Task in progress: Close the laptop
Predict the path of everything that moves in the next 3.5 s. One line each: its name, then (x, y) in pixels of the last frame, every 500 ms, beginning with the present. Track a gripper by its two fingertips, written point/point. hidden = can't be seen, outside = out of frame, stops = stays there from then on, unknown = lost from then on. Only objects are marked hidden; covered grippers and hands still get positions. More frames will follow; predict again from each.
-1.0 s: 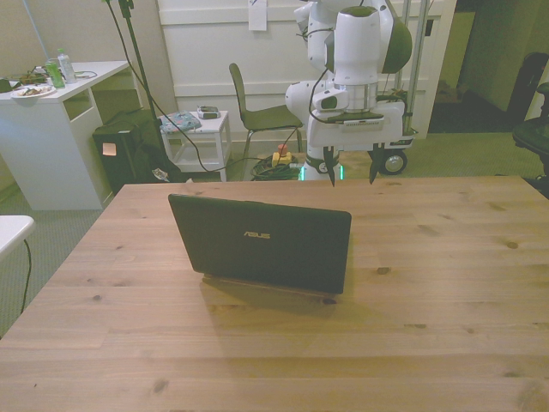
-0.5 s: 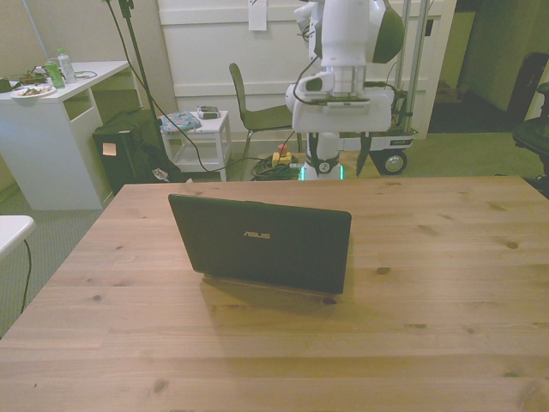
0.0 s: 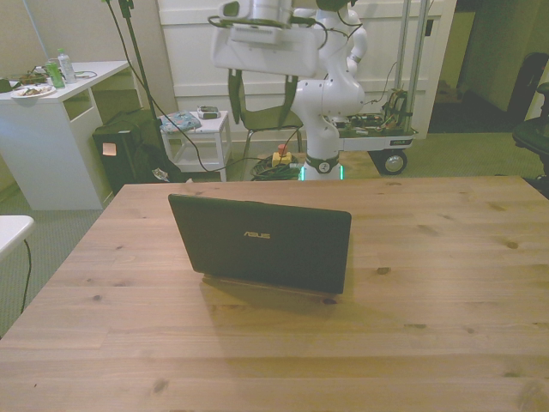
black ASUS laptop: (262, 244) (262, 244) (262, 244) (262, 244) (262, 244) (265, 240) (275, 232) (275, 251)
robot gripper: (237, 124)/(280, 128) (163, 135)/(208, 143) (141, 179)/(192, 189) (173, 220)/(232, 228) (218, 231)/(258, 233) (263, 220)/(273, 221) (299, 209)/(303, 209) (301, 226)/(304, 226)

